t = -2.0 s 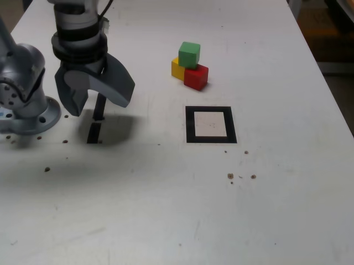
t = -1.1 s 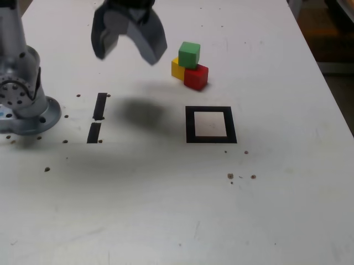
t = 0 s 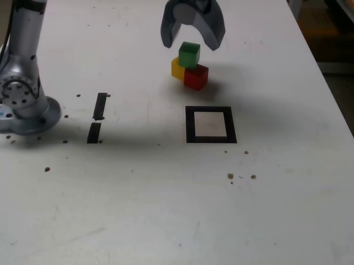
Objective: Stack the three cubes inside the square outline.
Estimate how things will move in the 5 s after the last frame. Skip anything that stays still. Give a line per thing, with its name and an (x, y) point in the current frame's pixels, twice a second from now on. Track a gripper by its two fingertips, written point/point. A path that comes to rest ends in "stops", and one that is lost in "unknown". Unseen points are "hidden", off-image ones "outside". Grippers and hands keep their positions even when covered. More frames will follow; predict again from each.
green cube: (189, 55) (189, 55) (191, 40) (233, 69) (252, 90) (256, 99) (260, 102) stops
gripper: (210, 58)/(175, 43) (198, 64)/(179, 55) (194, 45)/(184, 41) (252, 72)/(240, 68) (260, 100)/(247, 95) (288, 111)/(244, 92) (253, 63)/(207, 65) (201, 61)/(170, 73) (212, 73)/(187, 85) (203, 83)/(186, 92) (192, 83)/(187, 85)

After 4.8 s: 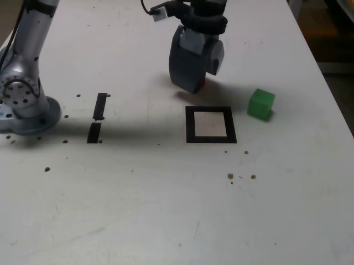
red cube: (194, 78) (193, 80) (192, 81) (192, 81) (193, 81) (193, 81) (195, 80) (220, 76) (216, 109) (215, 117) (214, 117)
gripper: (201, 82)/(187, 90) (193, 77)/(191, 78) (201, 73)/(191, 76) (202, 64)/(169, 75) (206, 72)/(178, 83) (194, 79)/(183, 85) (191, 85)/(185, 88) (215, 81)/(208, 83) (212, 113)/(204, 113) (215, 123)/(203, 122) (242, 112)/(195, 108)

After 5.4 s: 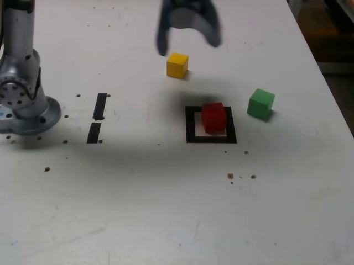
yellow cube: (178, 66) (178, 66) (181, 54) (184, 42) (189, 42) (200, 73) (207, 90) (212, 97) (214, 101) stops
gripper: (219, 57)/(171, 49) (193, 73)/(153, 57) (188, 71)/(165, 62) (176, 71)/(168, 68) (191, 41)/(182, 39) (198, 87)/(190, 85) (202, 92)/(194, 92) (208, 103)/(201, 103) (219, 105)/(201, 104) (242, 112)/(200, 108) (249, 66)/(197, 62)

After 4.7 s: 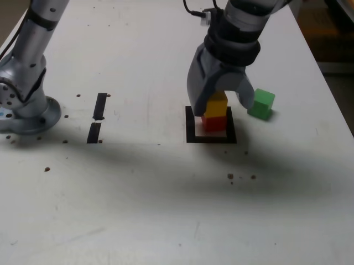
green cube: (261, 104) (261, 104) (261, 104) (261, 104) (258, 101) (262, 28) (216, 40) (210, 60) (210, 76) (211, 85) (211, 86)
gripper: (244, 111)/(199, 107) (268, 35)/(214, 32) (290, 88)/(245, 66) (279, 116)/(245, 98) (257, 111)/(250, 107) (269, 29)/(269, 29) (210, 47)/(210, 47) (194, 72)/(194, 72) (200, 84)/(197, 84) (236, 93)/(199, 89) (244, 95)/(195, 89)

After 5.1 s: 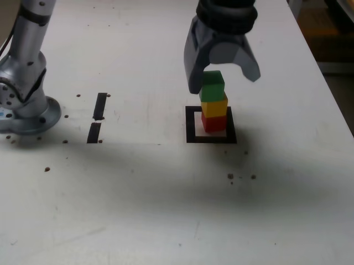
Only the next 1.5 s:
gripper: (246, 90)/(196, 84) (218, 68)/(164, 61) (150, 72)/(98, 61) (122, 103)/(72, 90)

